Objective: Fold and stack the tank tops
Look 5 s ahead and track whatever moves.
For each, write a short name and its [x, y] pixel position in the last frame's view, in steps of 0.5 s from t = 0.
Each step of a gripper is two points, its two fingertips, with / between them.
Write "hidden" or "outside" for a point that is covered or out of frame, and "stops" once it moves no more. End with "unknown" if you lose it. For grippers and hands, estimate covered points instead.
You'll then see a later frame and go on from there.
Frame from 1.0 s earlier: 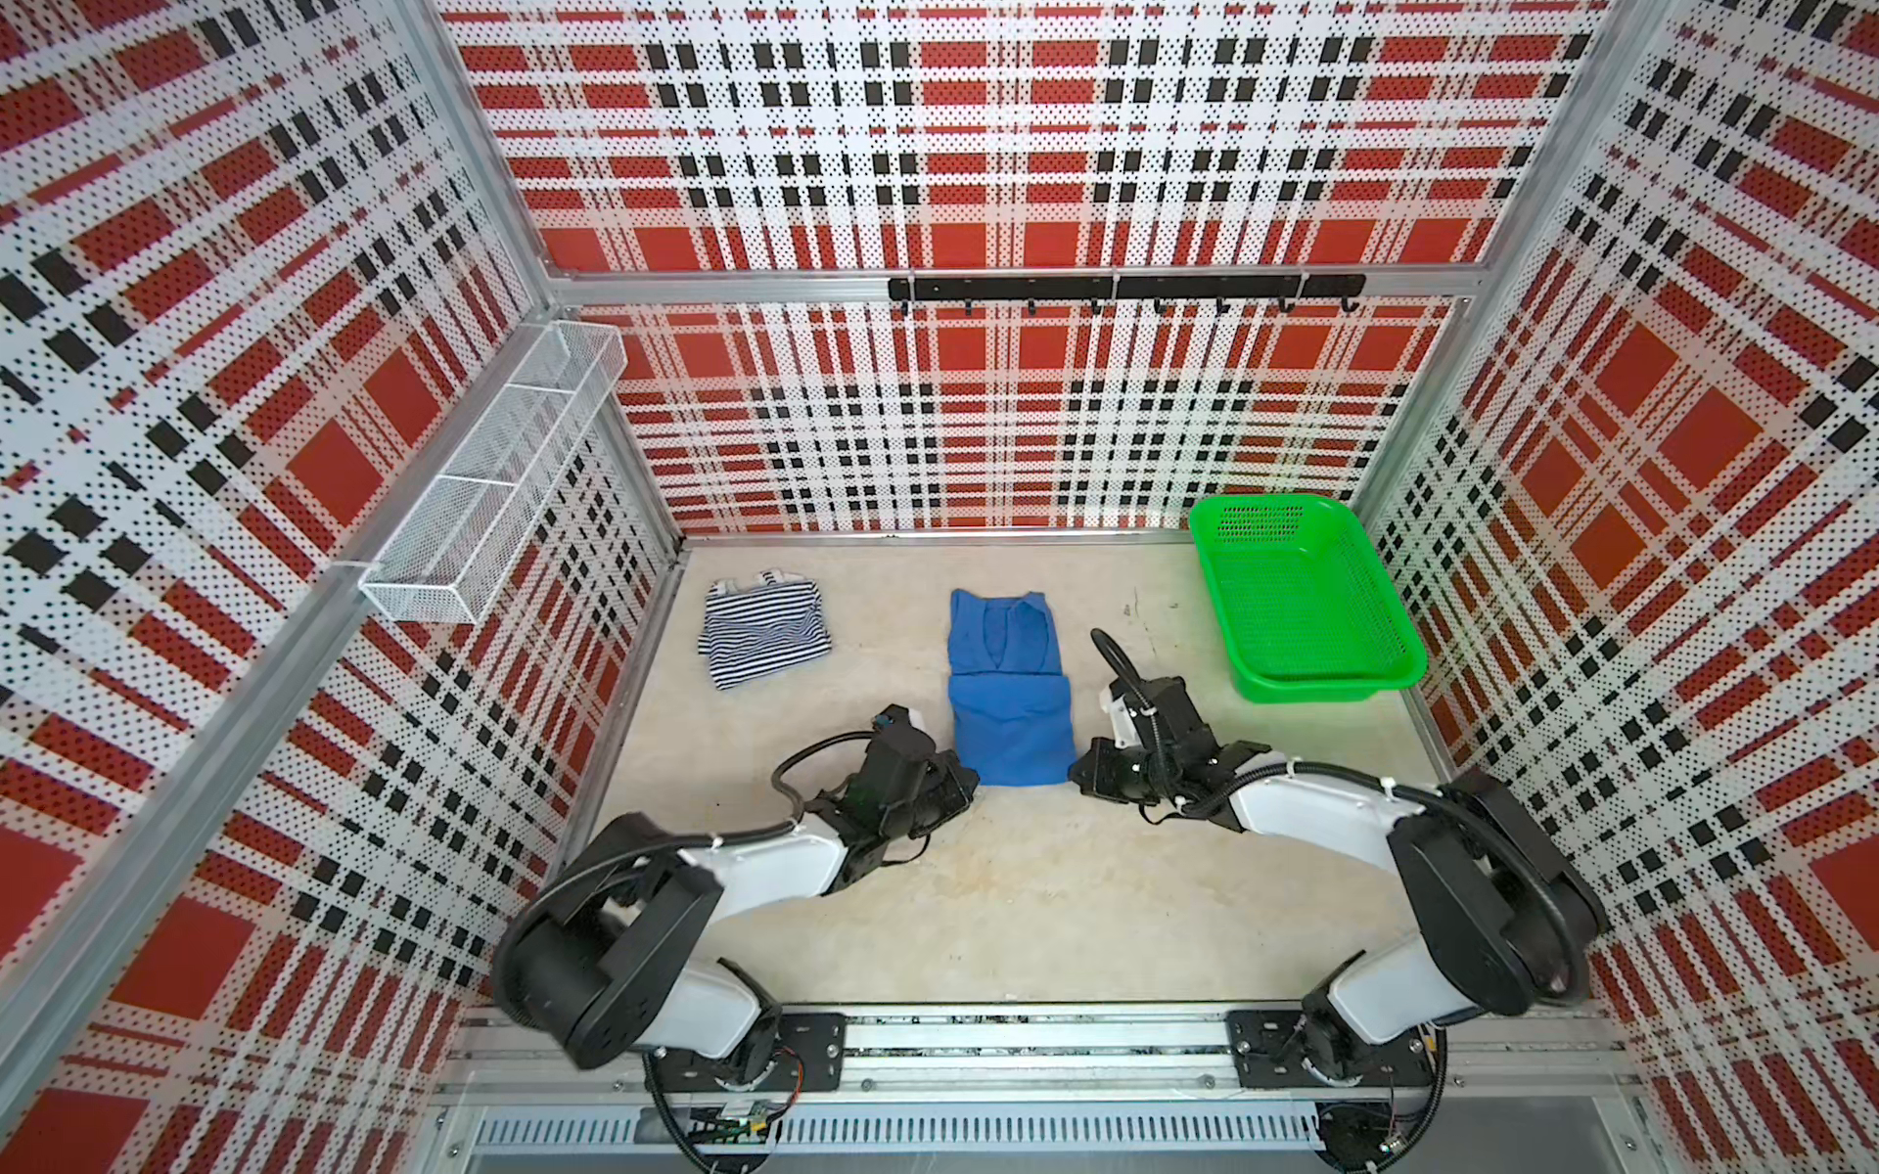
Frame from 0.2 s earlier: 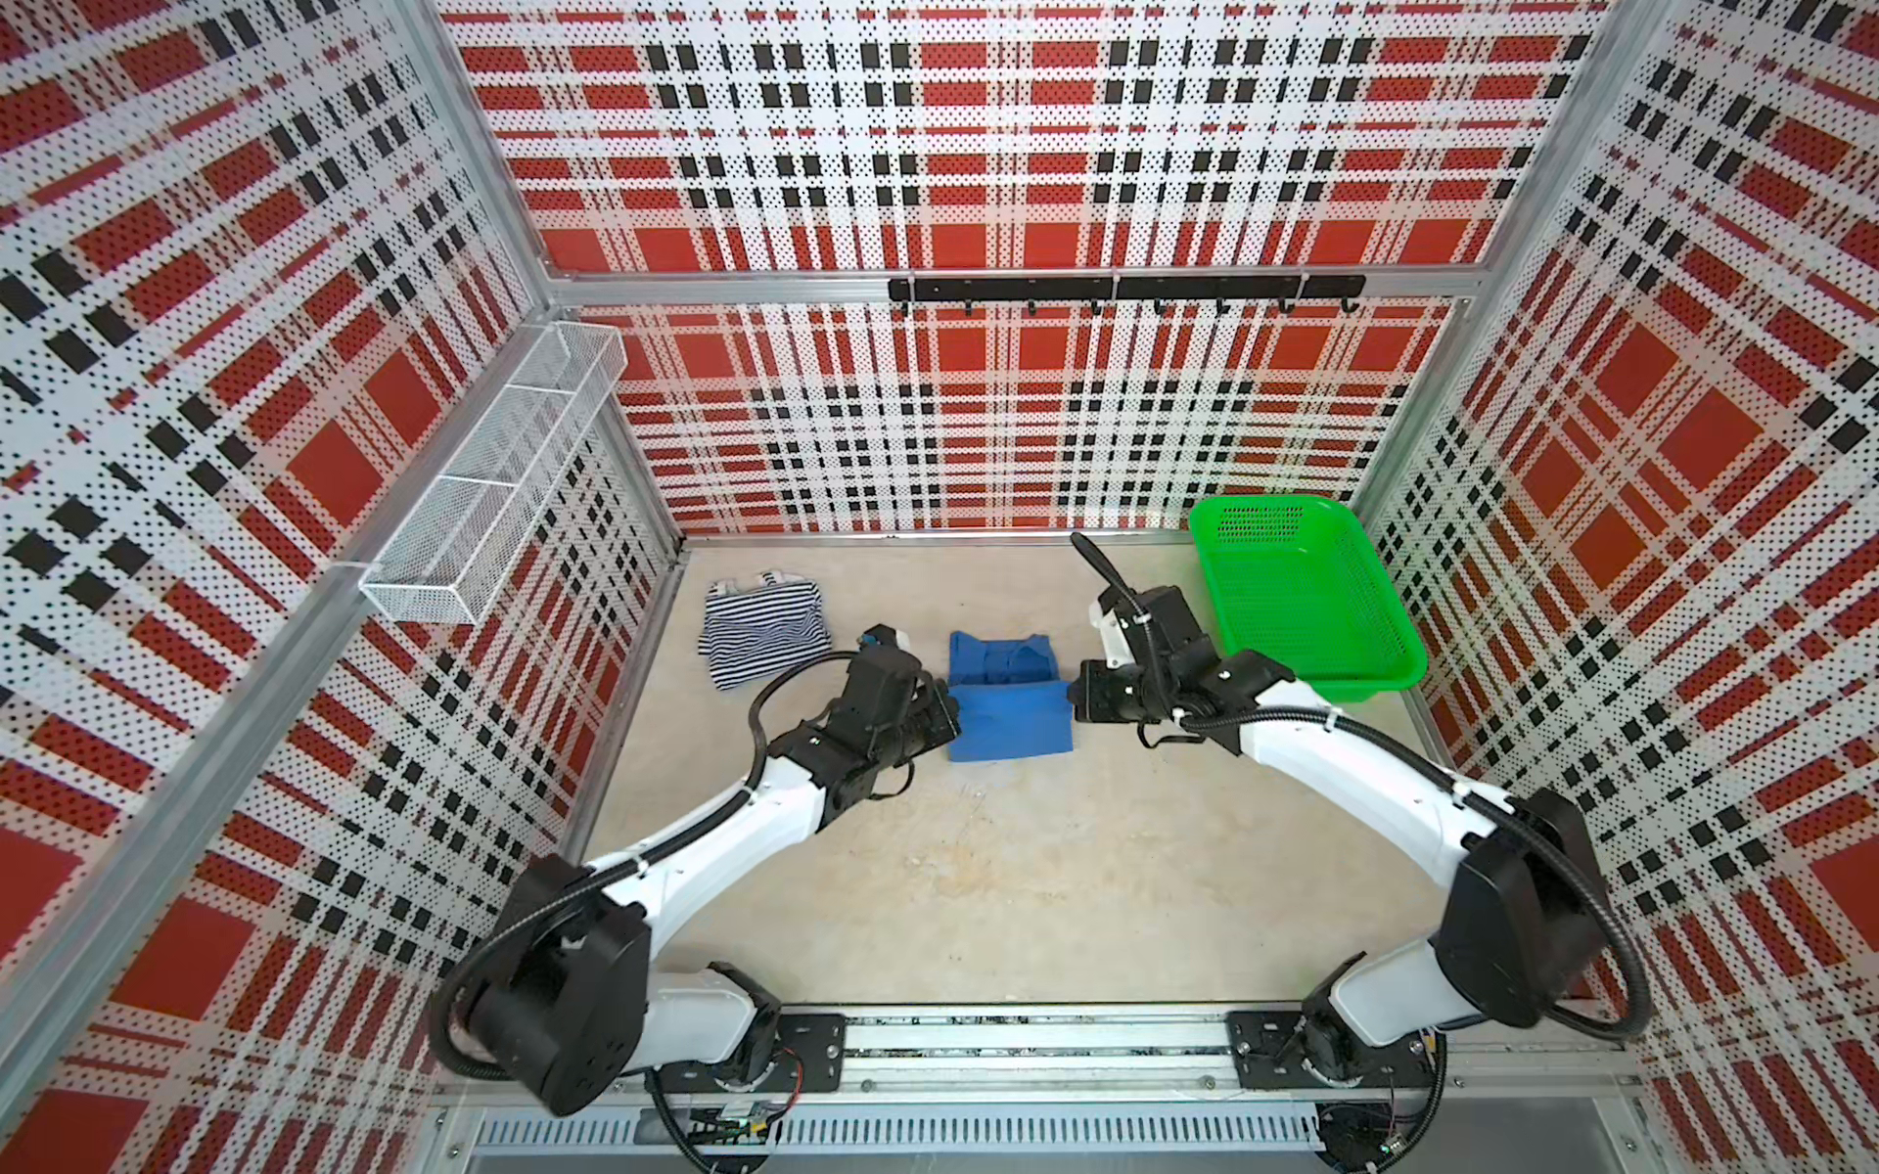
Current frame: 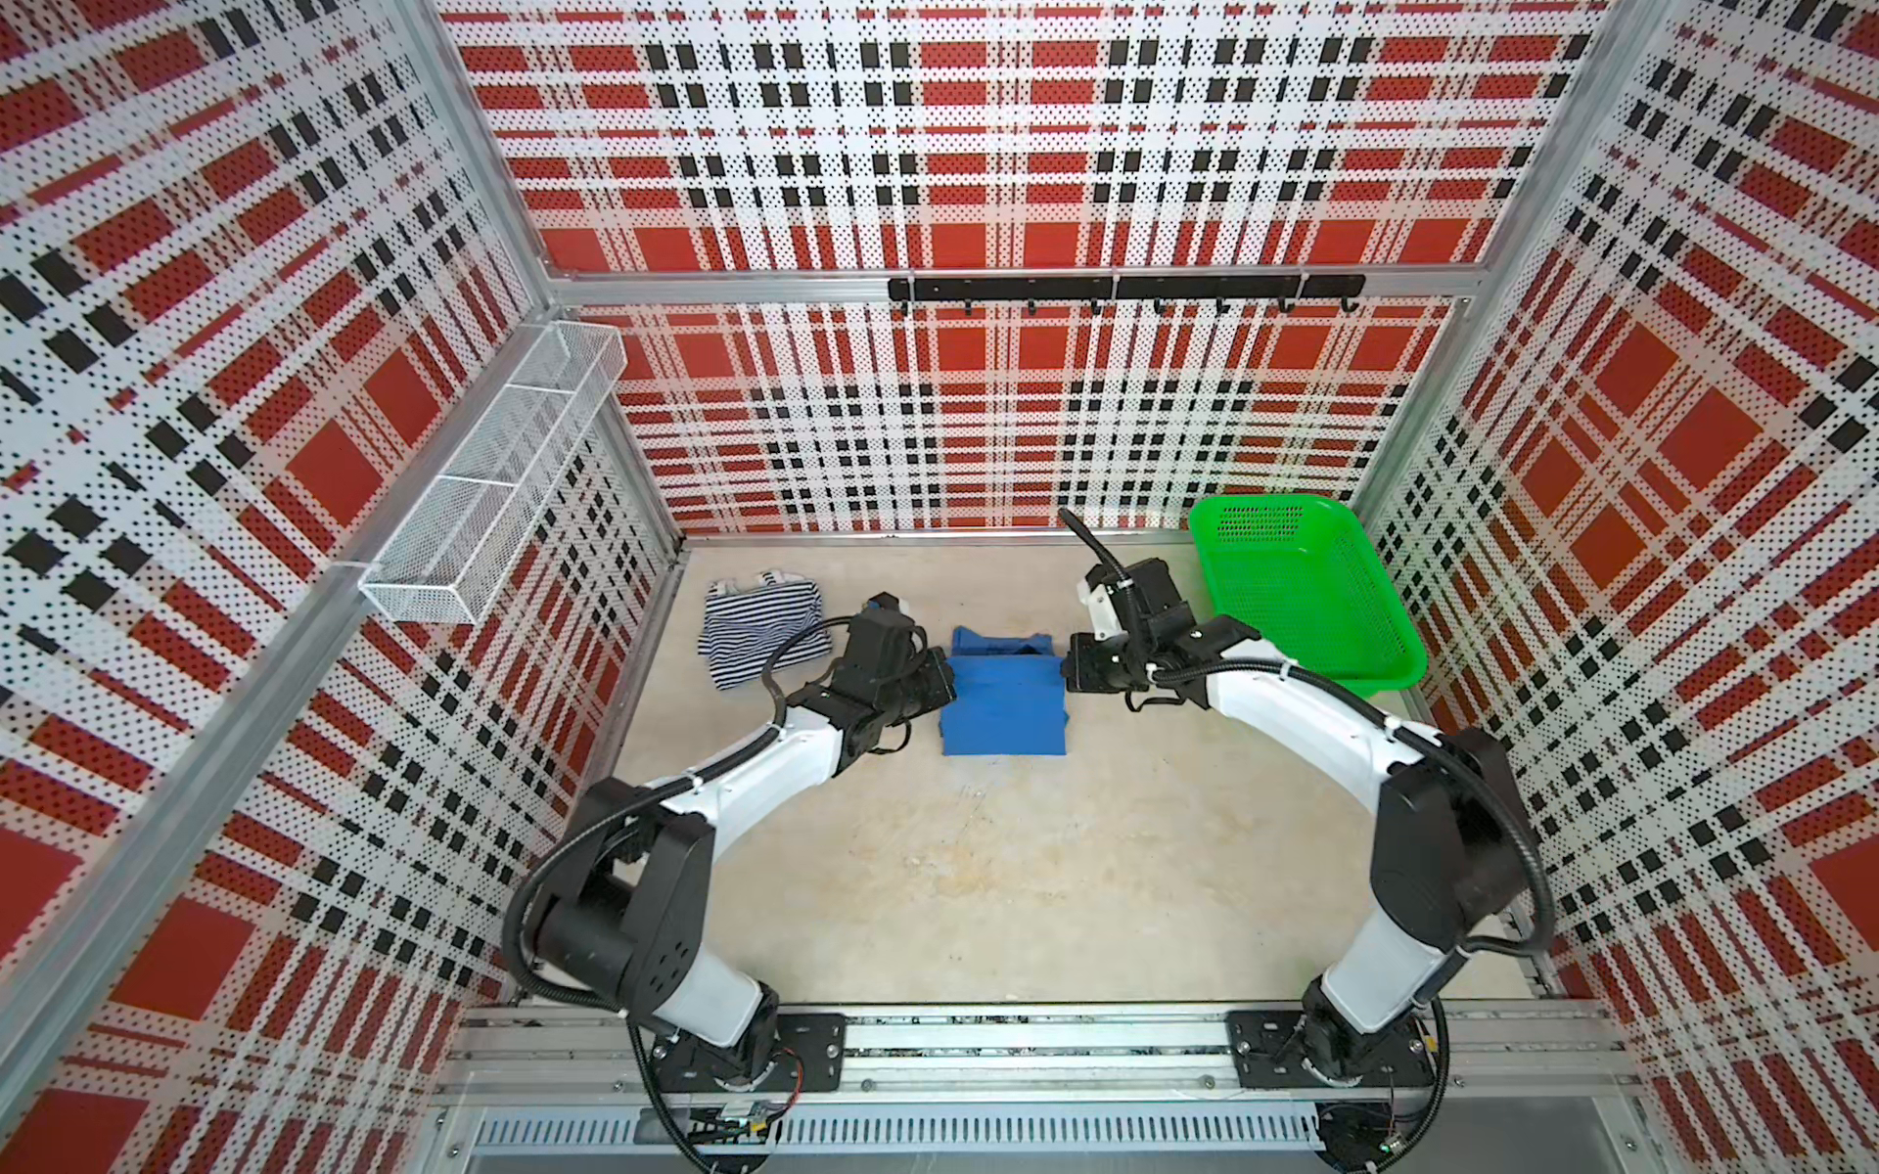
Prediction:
blue tank top: [1004, 693] [1004, 669] [1004, 652] [1004, 652] [1002, 654] [962, 627] [880, 590] [817, 599] [767, 623] [732, 579] [717, 600]
striped tank top: [763, 628] [763, 628] [763, 628] [763, 628] [763, 628] [763, 628] [763, 628] [763, 628] [752, 630] [711, 631] [703, 630]
robot's left gripper: [947, 674]/[949, 673] [953, 613]/[955, 612] [931, 614]/[973, 603] [946, 645]/[981, 637] [977, 655]/[979, 654] [936, 612]/[939, 611] [853, 578]/[856, 577] [771, 580]/[775, 579] [734, 611]/[738, 610] [700, 549]/[704, 548] [637, 608]/[650, 600]
robot's right gripper: [1065, 668]/[1066, 669] [1062, 629]/[1062, 629] [1066, 622]/[1097, 627] [1039, 662]/[1076, 676] [1039, 675]/[1043, 678] [1005, 649]/[1006, 650] [901, 603]/[902, 603] [851, 601]/[852, 601] [873, 630]/[889, 629] [925, 590]/[942, 586] [976, 621]/[995, 613]

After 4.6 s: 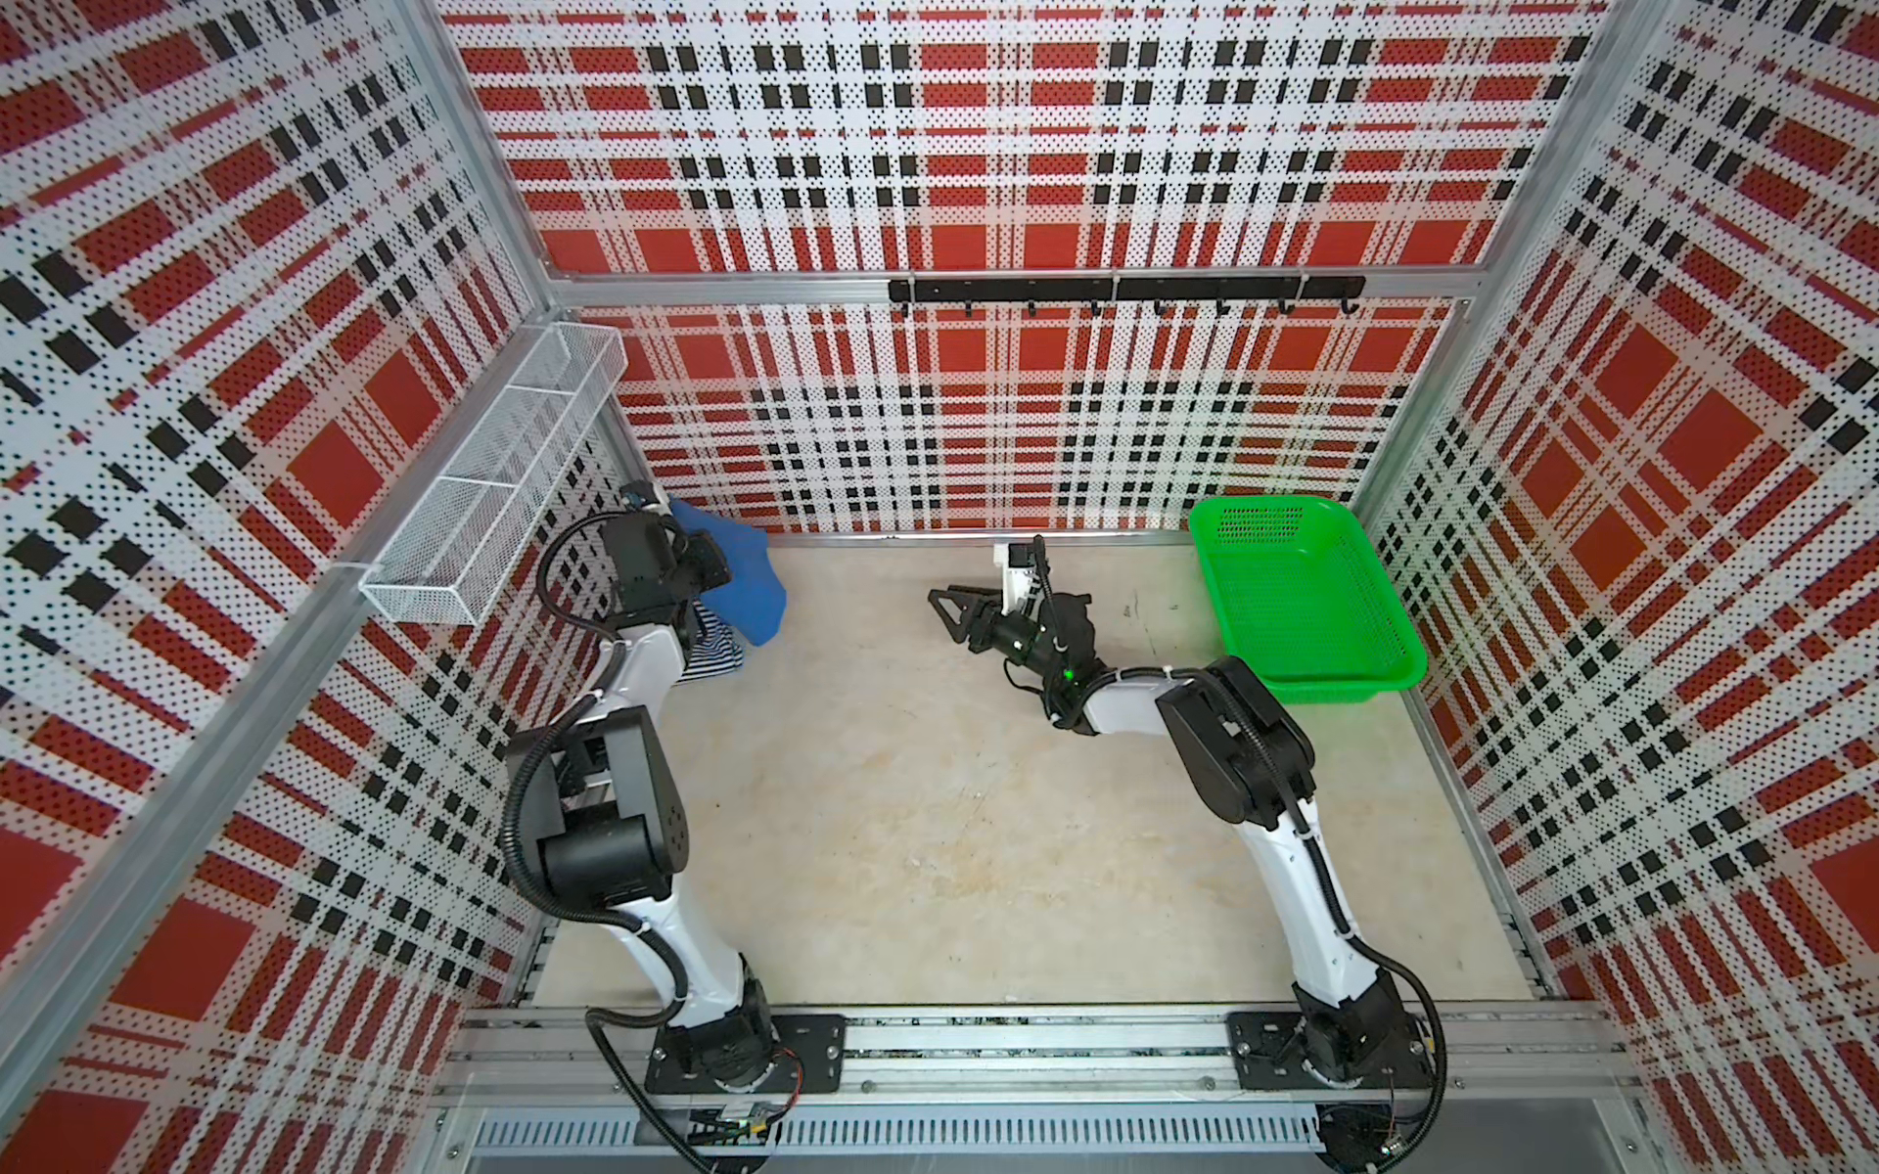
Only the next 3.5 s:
blue tank top: [728, 572] [715, 605] [702, 637] [705, 637] [810, 628] stops
striped tank top: [705, 631] [703, 630] [702, 628] [702, 628] [807, 616] stops
robot's left gripper: [698, 541]/[701, 539] [634, 629]/[663, 612] [583, 600]/[635, 569] [674, 643]/[694, 631] [772, 624]/[831, 601] [720, 680]/[790, 658] [707, 685]/[777, 662] [701, 702]/[772, 676]
robot's right gripper: [928, 594]/[946, 590] [990, 623]/[1011, 614] [1056, 621]/[1084, 613] [1156, 632]/[1216, 631] [1220, 700]/[1292, 703] [1231, 682]/[1303, 687] stops

